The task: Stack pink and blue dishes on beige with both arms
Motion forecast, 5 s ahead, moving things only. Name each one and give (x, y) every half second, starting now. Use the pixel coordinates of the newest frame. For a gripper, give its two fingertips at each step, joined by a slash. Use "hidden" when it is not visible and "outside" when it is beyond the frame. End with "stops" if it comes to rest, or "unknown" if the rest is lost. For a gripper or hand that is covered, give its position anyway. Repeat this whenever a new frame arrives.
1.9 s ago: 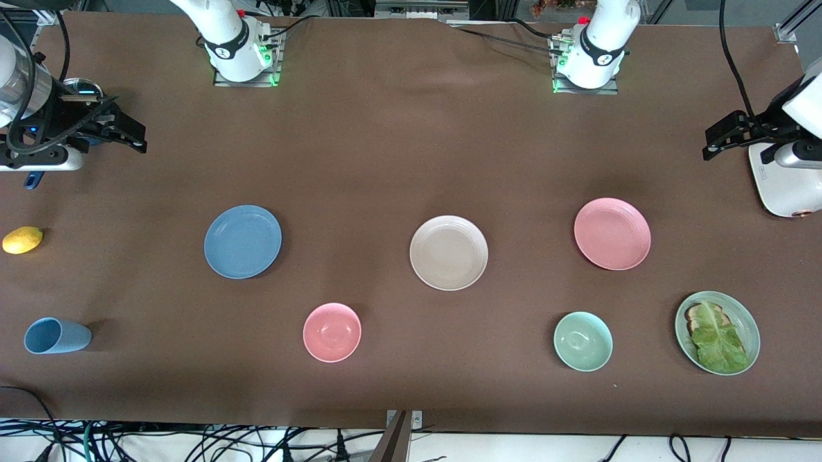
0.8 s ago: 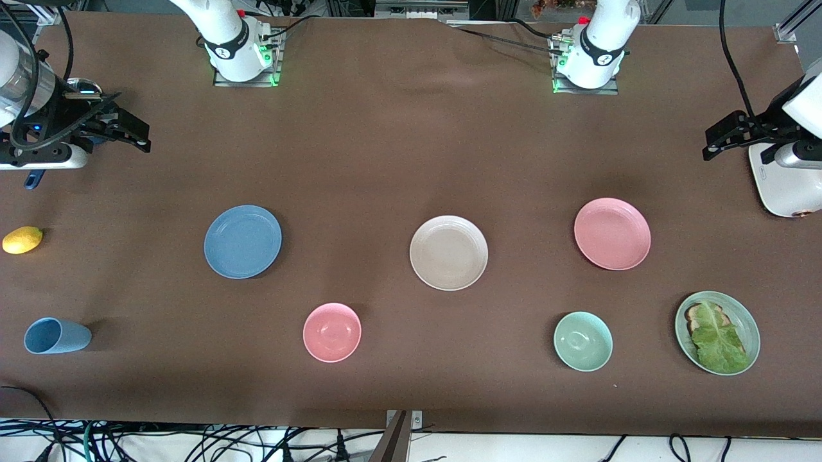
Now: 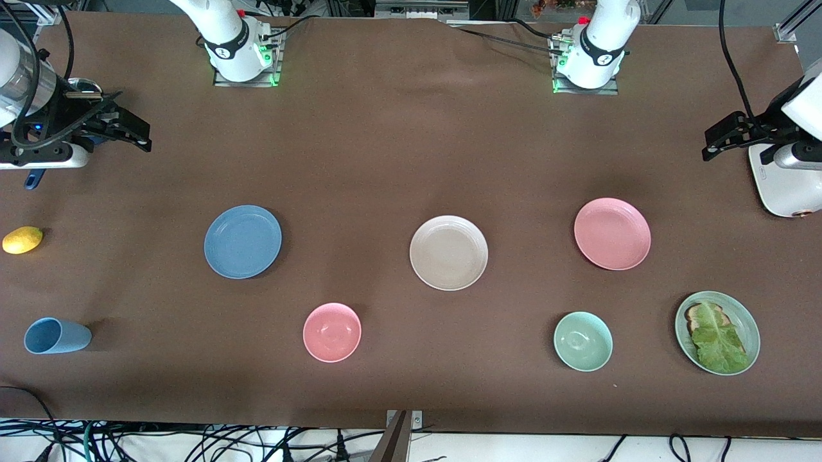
robot's left gripper: (706, 156)/(760, 159) (705, 156)/(759, 159) (705, 156)/(759, 159) (705, 156)/(759, 160) (705, 156)/(759, 160) (705, 157)/(759, 160) (701, 161)/(754, 164) (696, 192)/(740, 191) (687, 218)/(723, 221) (650, 229)/(683, 231) (635, 224)/(666, 226)

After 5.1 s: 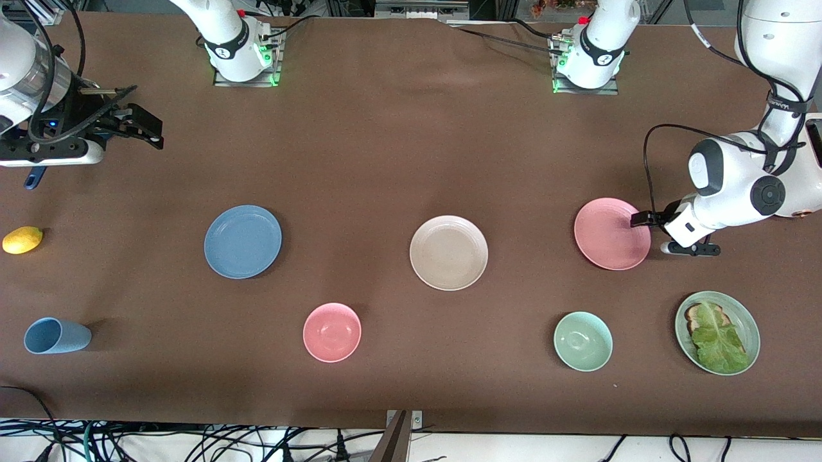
pink plate: (613, 234) (612, 234) (611, 234) (583, 244) (532, 249) (474, 248) (458, 249) (450, 251) stops
robot's left gripper: (634, 224)/(665, 226) (637, 229)/(652, 231) (643, 234)/(647, 235) (622, 239)/(624, 239) (567, 238)/(569, 237) (503, 236)/(505, 236) (488, 236)/(490, 235) (483, 239)/(485, 238) (481, 249)/(505, 243) (508, 257)/(540, 248) (567, 252)/(602, 248)

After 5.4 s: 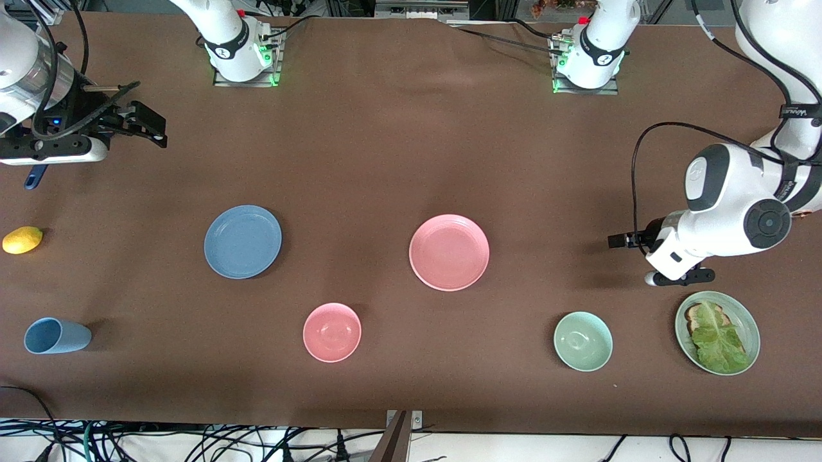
robot's left gripper: (613, 242)/(648, 240) (665, 226)/(705, 222) (710, 190)/(758, 189) (709, 166)/(762, 168) (703, 158)/(757, 162) (701, 160)/(755, 164) (706, 160)/(760, 164) stops
robot's right gripper: (111, 146)/(163, 143) (110, 146)/(162, 143) (100, 150)/(152, 149) (86, 150)/(138, 151) (87, 153)/(138, 154) (95, 160)/(145, 159) (136, 206)/(180, 203) (167, 232)/(206, 228) (165, 237)/(201, 233) (177, 247)/(211, 243) (184, 246)/(211, 242)

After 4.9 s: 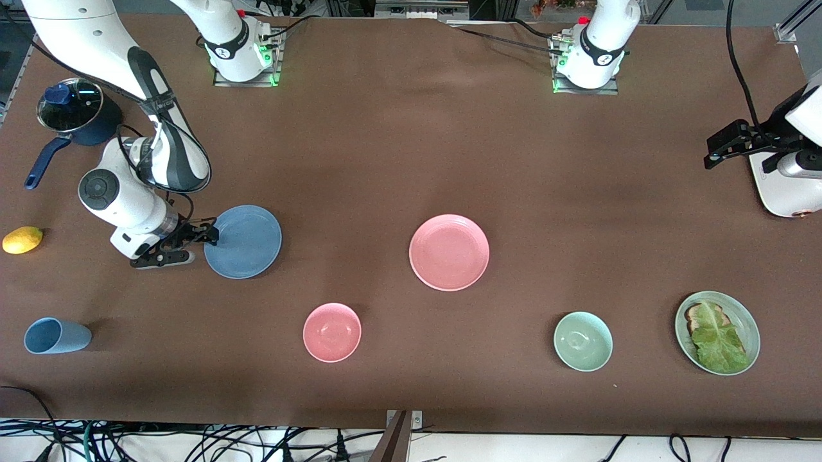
blue plate: (243, 241) (243, 241) (243, 241) (242, 240) (240, 239) (248, 245) (289, 243) (341, 237) (407, 227) (436, 225) (447, 238)
robot's right gripper: (181, 246)/(212, 242) (187, 245)/(212, 241) (193, 244)/(210, 242) (199, 244)/(206, 243) (201, 244)/(203, 244) (204, 250)/(206, 250) (225, 252)/(226, 251) (302, 235)/(303, 235) (367, 224)/(368, 224) (397, 217)/(398, 217) (407, 229)/(408, 230)

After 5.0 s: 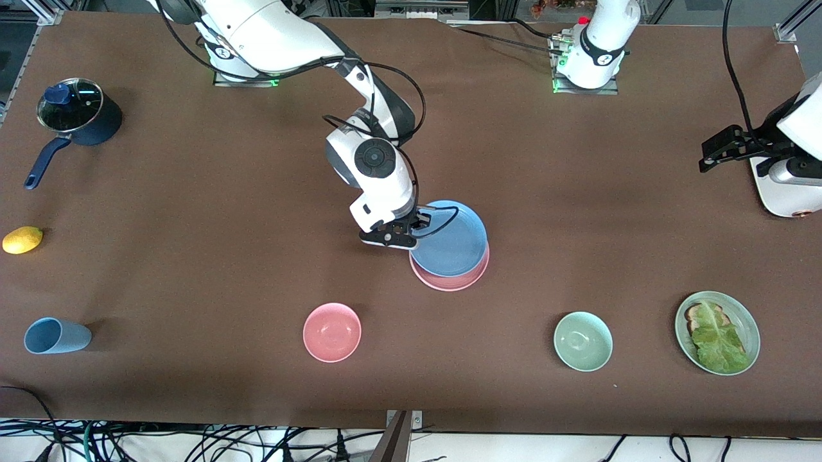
robot's right gripper: (407, 230)/(408, 230) (412, 238)/(414, 238) (412, 240)/(414, 240) (410, 241)/(412, 242) (397, 242)/(421, 246) (351, 247)/(387, 253) (254, 239)/(298, 241) (170, 193)/(216, 192) (122, 167)/(169, 167) (112, 165)/(161, 163) (111, 166)/(161, 163)

